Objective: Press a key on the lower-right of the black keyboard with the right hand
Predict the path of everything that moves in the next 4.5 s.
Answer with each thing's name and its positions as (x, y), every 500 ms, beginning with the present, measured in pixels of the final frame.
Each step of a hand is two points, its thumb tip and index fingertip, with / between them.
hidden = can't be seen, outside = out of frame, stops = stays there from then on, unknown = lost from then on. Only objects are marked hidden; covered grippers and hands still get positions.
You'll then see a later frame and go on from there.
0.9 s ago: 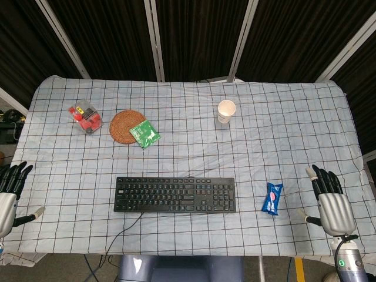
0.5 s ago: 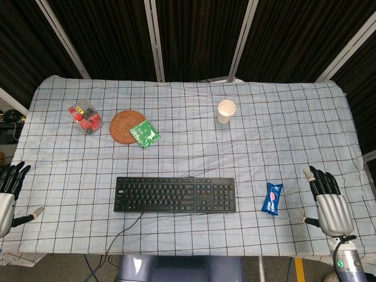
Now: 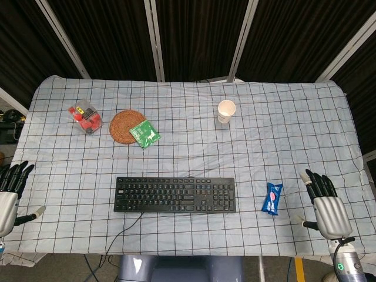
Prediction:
right robot hand: (295, 216)/(302, 173) (281, 215)/(286, 176) (252, 227)/(244, 197) (240, 231)/(229, 206) (240, 229)/(232, 206) (240, 231)/(232, 208) (238, 230)/(231, 208) (239, 222)/(232, 200) (251, 216)/(247, 188) (269, 217)/(266, 180)

